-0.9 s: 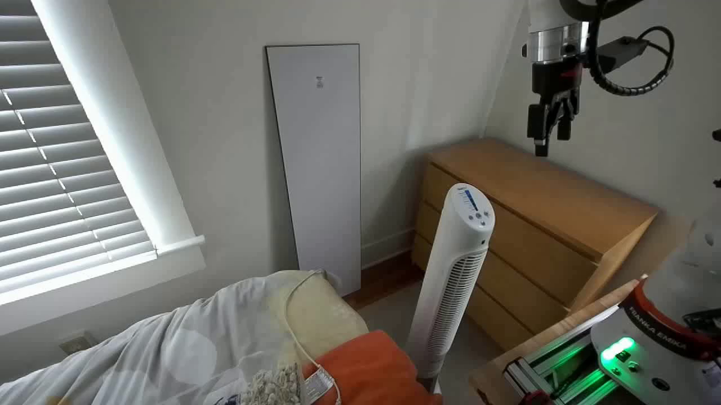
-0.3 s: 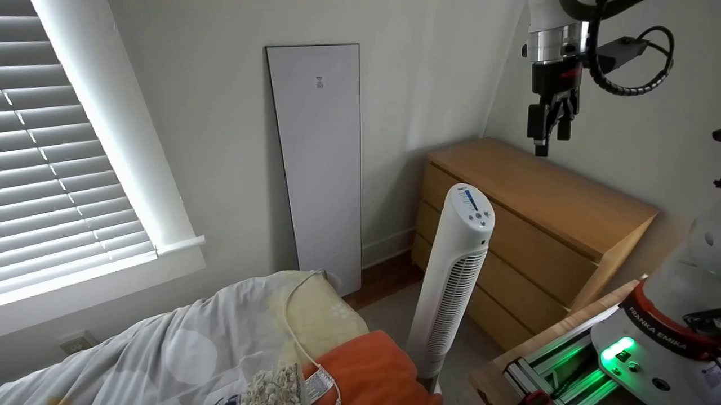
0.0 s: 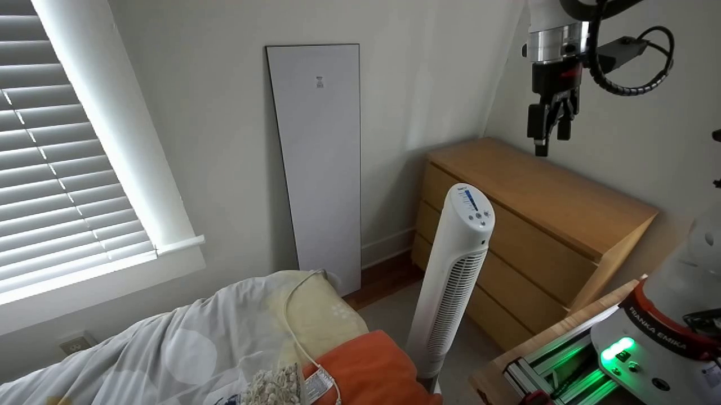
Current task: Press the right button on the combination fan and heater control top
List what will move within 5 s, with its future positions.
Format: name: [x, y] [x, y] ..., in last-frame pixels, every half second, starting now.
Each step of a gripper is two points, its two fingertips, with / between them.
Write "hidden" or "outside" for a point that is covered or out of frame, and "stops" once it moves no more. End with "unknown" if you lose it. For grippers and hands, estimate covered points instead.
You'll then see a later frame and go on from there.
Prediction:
gripper: [563, 139]/[543, 155] [548, 153]/[532, 163] [527, 179]/[522, 182] [517, 201]/[517, 201] [507, 211]/[507, 211] [506, 213]/[506, 213] [500, 213]/[500, 214] [495, 217]/[495, 217] [491, 215]/[491, 215] stops

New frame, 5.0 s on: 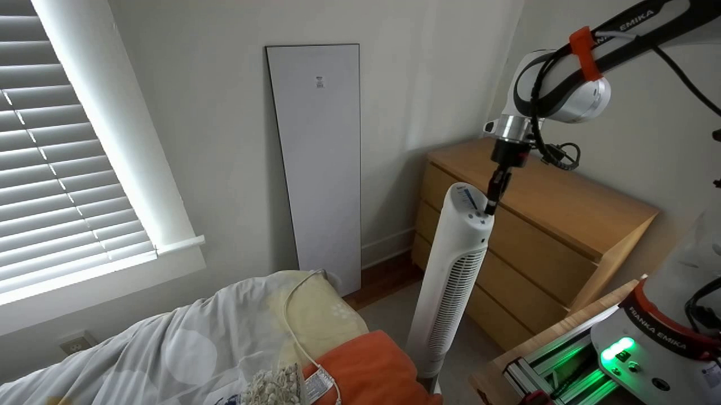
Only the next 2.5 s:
gripper: [489, 214]/[489, 215] [489, 212]/[489, 212] [490, 214]/[490, 214] [494, 211]/[494, 211] [514, 191]/[514, 191] [531, 161]/[522, 165]

